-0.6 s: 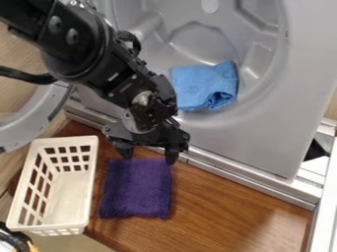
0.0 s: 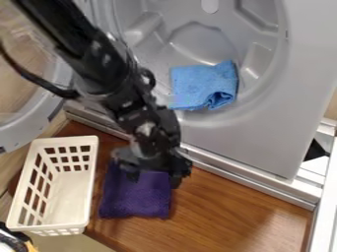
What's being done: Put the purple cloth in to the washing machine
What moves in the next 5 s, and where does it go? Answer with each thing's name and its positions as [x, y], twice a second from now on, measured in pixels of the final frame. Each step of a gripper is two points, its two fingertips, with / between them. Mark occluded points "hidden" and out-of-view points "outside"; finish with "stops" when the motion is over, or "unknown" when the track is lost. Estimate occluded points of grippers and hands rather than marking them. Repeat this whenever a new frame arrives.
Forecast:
purple cloth: [137, 188] [138, 187] [139, 186] [138, 180] [136, 173] [134, 165] [150, 139] [170, 109] [187, 88] [197, 80] [199, 77]
black robot gripper: [133, 180]/[175, 188] [141, 182]/[170, 187] [149, 184]/[166, 186] [151, 177]/[162, 179] [148, 166]/[159, 168] [145, 155]/[156, 157] [161, 128]/[172, 130] [181, 98]/[192, 100] [196, 79]/[209, 80] [203, 76]/[222, 77] [186, 78]/[227, 79]

